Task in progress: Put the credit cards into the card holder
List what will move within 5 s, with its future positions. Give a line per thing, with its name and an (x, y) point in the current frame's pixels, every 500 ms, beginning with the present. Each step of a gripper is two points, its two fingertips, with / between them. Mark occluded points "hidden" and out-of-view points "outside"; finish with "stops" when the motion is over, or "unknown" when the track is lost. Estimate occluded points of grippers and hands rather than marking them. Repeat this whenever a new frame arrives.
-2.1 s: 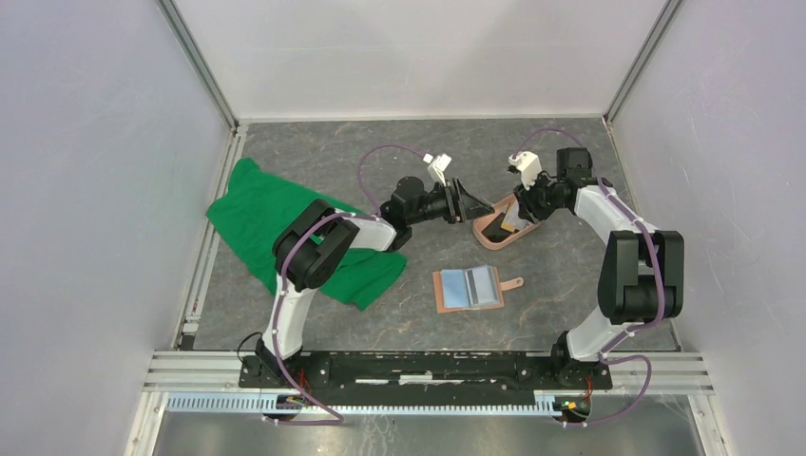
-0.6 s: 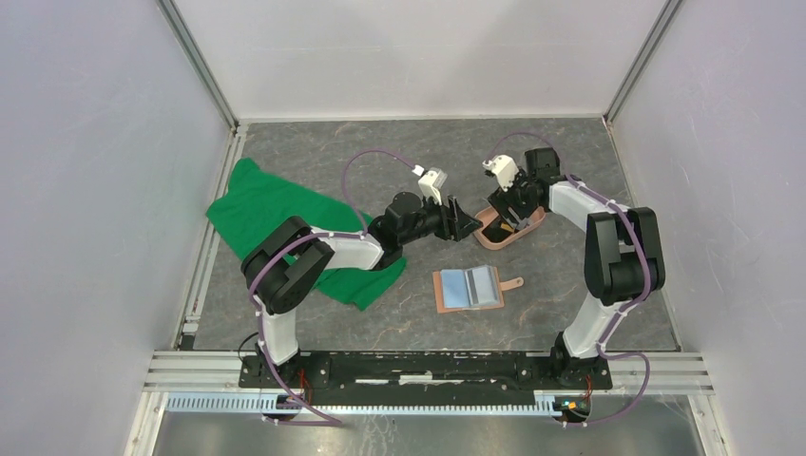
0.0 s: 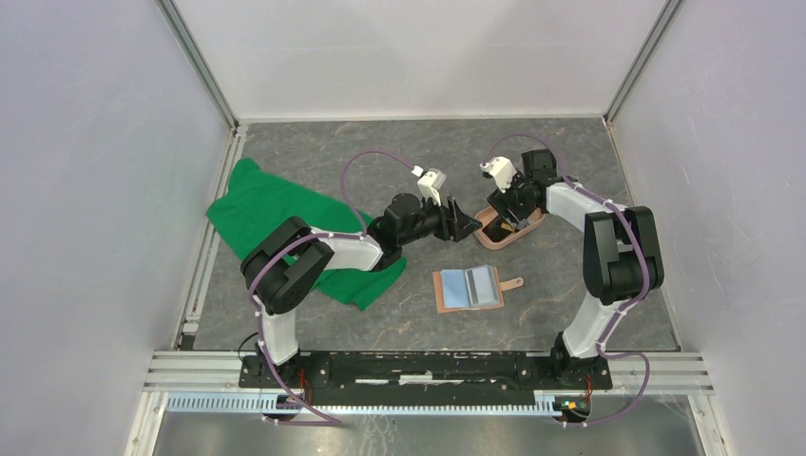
robot's right gripper: (506, 220)/(520, 203) (511, 214)/(525, 199) (503, 218)/(519, 202) (503, 223)/(521, 205) (509, 220)/(525, 204) (509, 215)/(525, 199) (505, 219)/(521, 204) (507, 215)/(520, 203) (511, 212)/(523, 202) (517, 203)/(528, 194) (510, 216)/(522, 204)

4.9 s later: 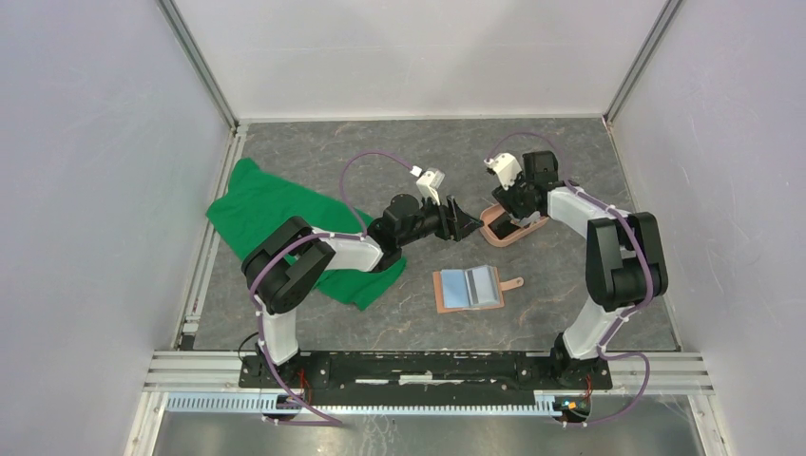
silver-white credit card: (525, 217) (525, 217) (525, 216) (524, 216) (524, 216) (525, 209) hidden hidden hidden (486, 217) (474, 254)
robot's left gripper: (468, 218)/(482, 222) (468, 217)/(482, 222) (468, 217)/(482, 222) (468, 217)/(482, 222) (468, 217)/(482, 222) (468, 217)/(483, 222) (468, 218)/(483, 222) (468, 218)/(483, 223) (444, 197)/(465, 207) (424, 230)/(431, 223) (441, 250)/(444, 234)
robot's right gripper: (510, 213)/(523, 202) (510, 217)/(523, 205) (510, 215)/(522, 203) (508, 215)/(522, 203) (517, 212)/(525, 204) (526, 199)/(533, 192) (535, 197)/(538, 193) (541, 193)/(541, 193) (539, 186)/(539, 186) (493, 216)/(493, 216) (486, 251)/(486, 251)

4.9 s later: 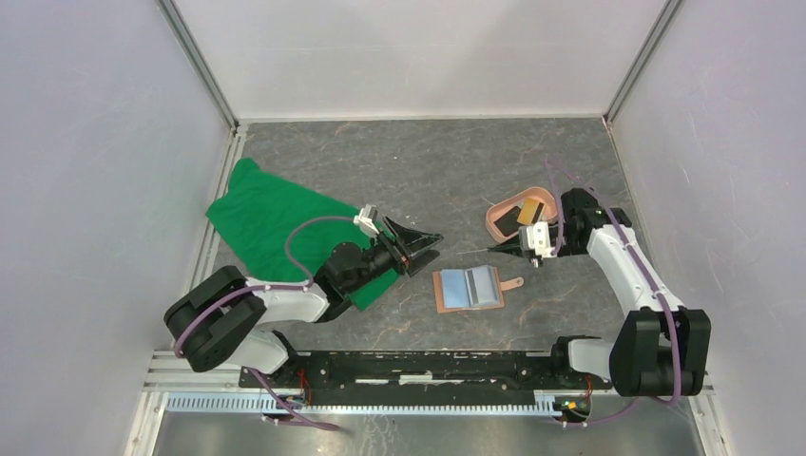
silver-white credit card: (475, 252) (474, 259) (473, 257) (470, 253) (465, 250) (456, 248) (444, 272) (454, 293) stops
robot's left gripper: (438, 250)/(441, 236) (460, 256)/(464, 240) (448, 256)/(452, 240) (451, 270)/(457, 252) (465, 251)/(465, 250) (443, 242)/(443, 242) (438, 278)/(438, 278) (450, 294)/(450, 294) stops
robot's right gripper: (487, 248)/(487, 248) (486, 254)/(486, 254) (487, 254)/(487, 254) (480, 251)/(480, 251) (476, 255)/(476, 255) (486, 274)/(476, 235) (489, 278)/(493, 243) (484, 274)/(484, 270) stops

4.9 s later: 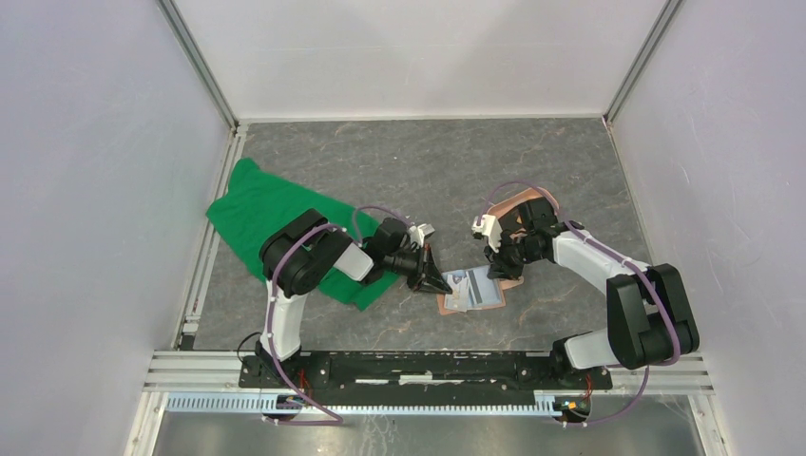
silver-white credit card: (457, 292) (461, 290) (465, 288) (467, 290) (469, 290) (473, 290) (475, 291) (477, 290) (481, 289) stops
robot's left gripper: (451, 293)/(451, 293) (454, 288)/(454, 288) (459, 288)/(459, 288) (460, 287)/(460, 287) (462, 286)/(462, 286) (465, 287)/(465, 287) (458, 288)/(466, 284) (461, 287)/(468, 284) (468, 286)/(473, 284) stops

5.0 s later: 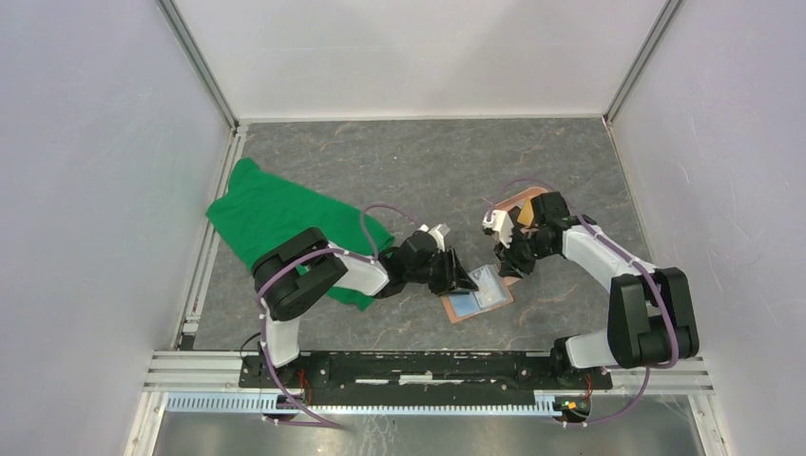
gold credit card: (531, 212) (531, 212) (530, 213) (529, 214) (527, 214) (518, 213) (510, 214) stops
robot's left gripper: (469, 290)/(476, 288) (451, 262)/(461, 262) (390, 214)/(415, 219) (381, 237)/(406, 241) (380, 241)/(405, 245) stops
robot's right gripper: (498, 273)/(501, 266) (513, 256)/(523, 238) (518, 197)/(539, 180) (517, 199)/(544, 196) (519, 210)/(546, 211) (521, 210)/(543, 211) (501, 210)/(518, 205) (501, 206)/(525, 199) (502, 206)/(521, 201) (501, 205)/(521, 199) (496, 209)/(518, 202)

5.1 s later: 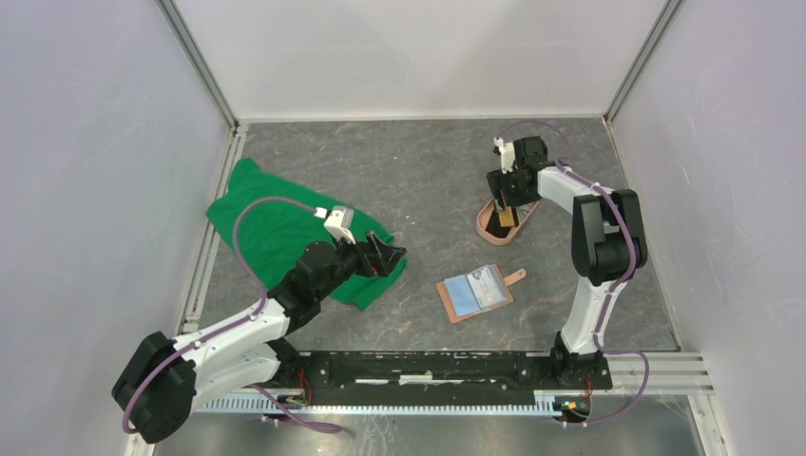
robot's left gripper: (378, 245)/(403, 248) (378, 245)/(402, 247) (381, 246)/(404, 248) (382, 245)/(405, 247) (384, 246)/(405, 247) (388, 248)/(409, 249) (390, 250)/(411, 251) stops
robot's right gripper: (498, 209)/(519, 202) (500, 207)/(516, 202) (501, 206)/(521, 201) (502, 206)/(519, 202) (508, 203)/(512, 202) (496, 205)/(500, 204) (491, 199)/(503, 188) (497, 219)/(507, 207) (500, 210)/(515, 200) (499, 213)/(513, 201) (493, 233)/(507, 214)

